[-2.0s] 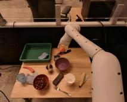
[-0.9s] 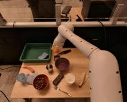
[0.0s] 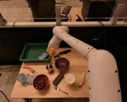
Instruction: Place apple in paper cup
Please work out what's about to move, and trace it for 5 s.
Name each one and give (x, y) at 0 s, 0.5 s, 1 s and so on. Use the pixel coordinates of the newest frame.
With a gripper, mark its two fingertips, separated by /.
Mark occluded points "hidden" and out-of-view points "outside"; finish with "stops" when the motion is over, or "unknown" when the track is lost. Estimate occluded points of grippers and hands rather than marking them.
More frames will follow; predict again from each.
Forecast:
red-orange apple: (52, 52) (51, 54) (51, 57) (50, 59) (52, 62) (55, 65) (58, 67) (60, 69) (64, 72) (68, 74) (69, 75)
robot's right gripper: (50, 52)/(49, 52) (47, 54)/(46, 54) (48, 56)/(47, 56) (49, 59)/(47, 59) (50, 62)/(49, 62) (53, 65)/(51, 65) (56, 67)/(55, 67) (58, 69)/(56, 69) (62, 72)/(61, 71) (66, 74)/(64, 73) (68, 75)/(66, 74)

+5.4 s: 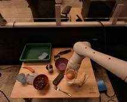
red-orange apple: (70, 76) (70, 76) (69, 76) (70, 78) stops
robot's right gripper: (69, 75)/(67, 74) (74, 78)/(63, 73) (76, 79)/(62, 72) (76, 79)/(61, 72) (76, 79)/(62, 72) stops

